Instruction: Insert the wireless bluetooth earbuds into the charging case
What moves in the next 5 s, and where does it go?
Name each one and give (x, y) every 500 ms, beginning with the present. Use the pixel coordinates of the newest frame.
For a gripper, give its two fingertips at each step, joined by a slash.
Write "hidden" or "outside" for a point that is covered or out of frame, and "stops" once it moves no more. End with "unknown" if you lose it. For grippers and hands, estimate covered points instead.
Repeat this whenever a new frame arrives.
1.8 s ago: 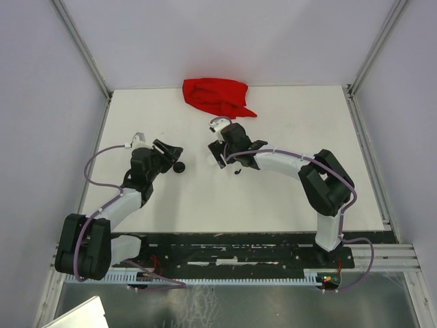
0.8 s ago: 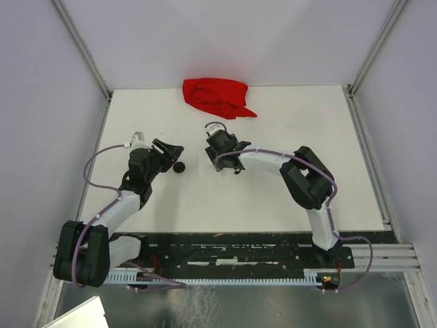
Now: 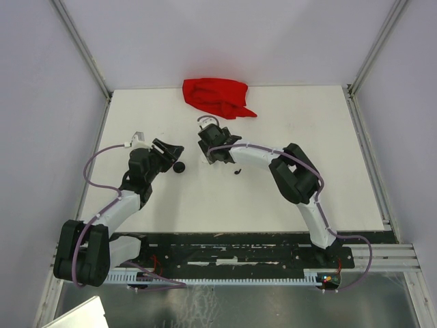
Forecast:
white charging case: (206, 160) (203, 159) hidden hidden hidden hidden hidden hidden hidden hidden (216, 165)
robot's left gripper: (174, 155)/(182, 148) (174, 156)/(182, 148) (173, 155)/(180, 147) (172, 156)/(180, 148) (170, 158)/(180, 147) (170, 157)/(180, 146) (168, 158)/(178, 146) (167, 158)/(178, 146) (183, 158)/(190, 150) (199, 162)/(205, 157) (208, 165)/(213, 161)
robot's right gripper: (214, 156)/(230, 147) (206, 149)/(222, 141) (206, 153)/(222, 144) (201, 156)/(217, 147) (196, 165)/(211, 154) (197, 167)/(211, 157) (199, 165)/(210, 158) (203, 163)/(212, 157) (218, 163)/(226, 154) (215, 172)/(221, 162) (215, 172)/(220, 163)

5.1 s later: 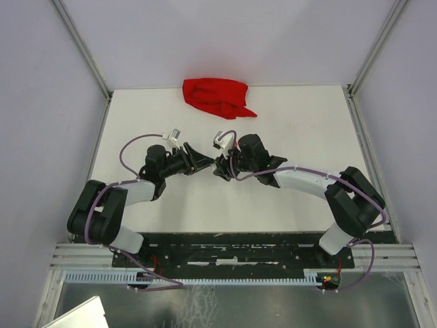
white charging case: (216, 165) (216, 165) (216, 165) (216, 164) (215, 163) (218, 163) (218, 162) (218, 157) (213, 155) (210, 156) (209, 156)
robot's left gripper: (209, 164)/(214, 161) (213, 165)/(216, 163) (214, 164)/(216, 162) (214, 161)/(216, 161) (213, 159)/(215, 158) (217, 159)/(218, 158) (217, 158)/(219, 157) (218, 155)/(218, 153) (210, 152)/(210, 150) (208, 154)/(208, 152) (206, 154)/(206, 152)
robot's right gripper: (215, 172)/(220, 163) (214, 172)/(220, 162) (214, 172)/(220, 162) (213, 171)/(224, 156) (221, 158)/(240, 146) (224, 165)/(242, 153) (225, 162)/(243, 152) (225, 159)/(244, 149) (231, 154)/(251, 144) (243, 164)/(257, 157) (241, 171)/(253, 164)

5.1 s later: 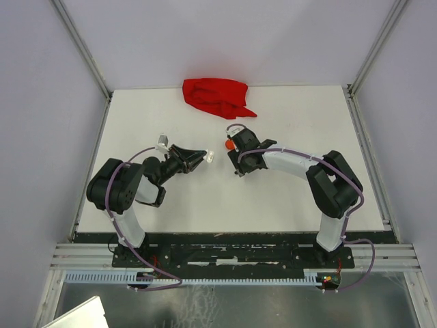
robot's right gripper: (241, 172)/(253, 165) (238, 176)/(250, 168) (235, 169)/(246, 162) (238, 165)/(249, 159) (235, 165)/(246, 159) (236, 167)/(245, 163) (238, 169)/(245, 166) stops

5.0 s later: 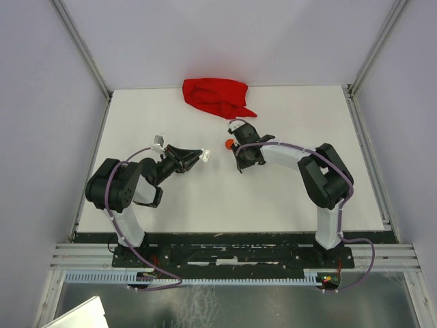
white charging case: (206, 155) (208, 156) (216, 158) (220, 159) (216, 158) (210, 156) stops
black earbud: (240, 171) hidden hidden (230, 151) hidden hidden hidden (237, 167) stops
robot's left gripper: (202, 153)/(202, 151) (205, 155)/(205, 153) (213, 157)/(213, 155) (218, 156)/(217, 154) (210, 156)/(209, 153) (207, 155)/(206, 152) stops
robot's right gripper: (239, 167)/(242, 166) (235, 152)/(237, 150) (231, 146)/(233, 144) (227, 147)/(229, 144) (233, 140)/(236, 139) (237, 164)/(239, 163) (233, 165)/(241, 162) (246, 153)/(260, 148) (255, 152)/(270, 148) (252, 156)/(266, 154) (257, 155)/(270, 152)

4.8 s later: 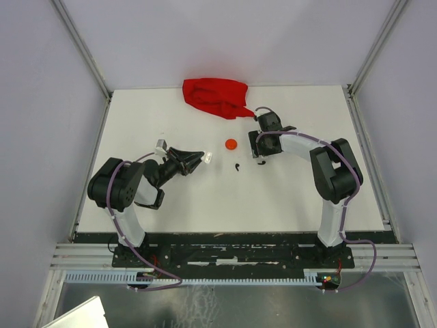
robot's right gripper: (255, 155)/(269, 152) (258, 155)/(272, 152) (260, 156)/(273, 153) (262, 157)/(276, 153) (264, 154)/(278, 151) (267, 152)/(281, 150) (265, 152)/(279, 150) (265, 154)/(275, 153) (266, 155)/(273, 153) (266, 154)/(271, 153) (268, 154)/(269, 154)

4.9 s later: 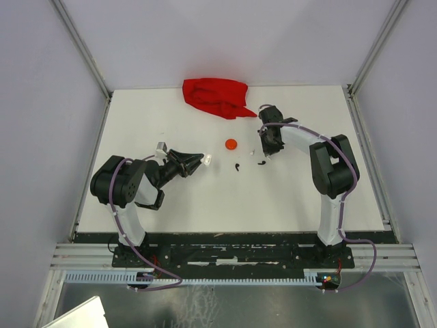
white charging case: (208, 160) (208, 160) (212, 158) (215, 155) (215, 154) (215, 154) (214, 154) (214, 153) (215, 153) (216, 152) (218, 157)
white earbud: (268, 157) hidden hidden (215, 150) (215, 150) (215, 150) (214, 150) (215, 152) (215, 153) (216, 152) (218, 157)
robot's left gripper: (204, 158)/(203, 155) (204, 158)/(203, 155) (210, 157)/(209, 154) (213, 151)/(212, 148) (214, 150)/(213, 147) (213, 151)/(212, 148) (213, 151)/(212, 148) (213, 151)/(212, 148) (213, 151)/(212, 148) (214, 150)/(213, 148) (215, 155)/(215, 152)
robot's right gripper: (268, 154)/(269, 154) (264, 148)/(265, 148) (232, 142)/(233, 141) (216, 146)/(217, 145) (216, 149)/(216, 148) (216, 149)/(216, 148) (216, 149)/(216, 148) (216, 151)/(218, 149) (222, 148)/(231, 141) (230, 149)/(241, 144) (230, 152)/(242, 148)

